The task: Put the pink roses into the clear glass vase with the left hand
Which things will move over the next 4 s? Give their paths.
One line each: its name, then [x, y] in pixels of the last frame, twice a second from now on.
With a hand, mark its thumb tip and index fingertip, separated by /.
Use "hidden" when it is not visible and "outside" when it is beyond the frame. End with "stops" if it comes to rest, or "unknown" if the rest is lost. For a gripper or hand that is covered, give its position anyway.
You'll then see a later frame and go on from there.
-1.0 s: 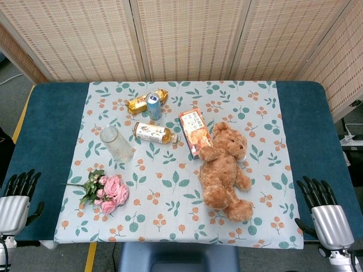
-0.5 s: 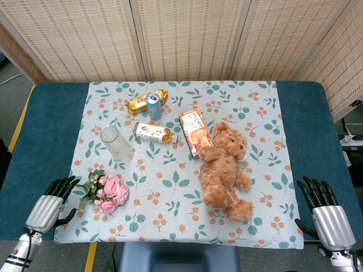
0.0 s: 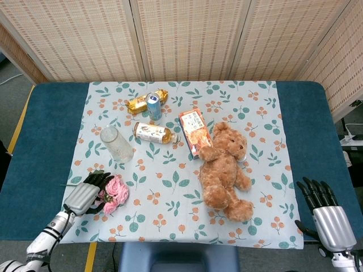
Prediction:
pink rose bouquet: [104, 192] [105, 201] [95, 186] [67, 150] [60, 111] [104, 99] [111, 97] [110, 110] [108, 124]
left robot hand: [104, 204]/[113, 177] [104, 203]/[110, 185] [93, 188]/[93, 165] [65, 162]/[54, 119] [62, 125]/[42, 73] [102, 114]/[86, 63] [108, 111]/[89, 62] [108, 122]/[91, 78] [104, 135]/[100, 95]

